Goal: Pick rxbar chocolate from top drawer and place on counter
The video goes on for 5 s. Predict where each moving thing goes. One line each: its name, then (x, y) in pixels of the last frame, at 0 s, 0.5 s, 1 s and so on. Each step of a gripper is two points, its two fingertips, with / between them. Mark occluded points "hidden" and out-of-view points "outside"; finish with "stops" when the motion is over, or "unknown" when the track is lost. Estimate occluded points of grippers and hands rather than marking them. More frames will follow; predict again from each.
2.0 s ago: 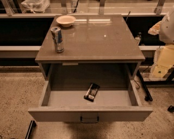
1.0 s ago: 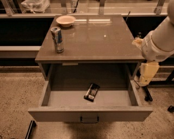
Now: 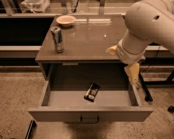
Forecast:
robot gripper with yellow fingers: (106, 51)/(132, 85) (103, 51)/(130, 84) (101, 51)/(127, 83) (98, 51)/(124, 83) (95, 52)/(122, 82) (82, 57)/(114, 83) (75, 69)/(109, 87) (75, 72)/(108, 88) (73, 77)/(106, 91) (72, 83)/(103, 93) (72, 86)/(101, 94)

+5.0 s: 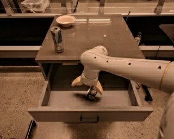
black rxbar chocolate bar: (92, 92) (91, 93) (90, 91) (89, 90) (89, 87) (96, 82) (104, 75) (106, 62) (102, 50) (97, 45) (97, 43)
robot gripper with yellow fingers: (72, 86)/(101, 94) (79, 90)/(98, 95) (82, 91)/(95, 94) (83, 89)/(94, 93) (83, 86)/(93, 91) (91, 80)/(99, 87) (100, 73)/(107, 81) (101, 60)/(110, 68) (96, 49)/(106, 55) (91, 44)/(102, 50) (91, 42)/(101, 48)

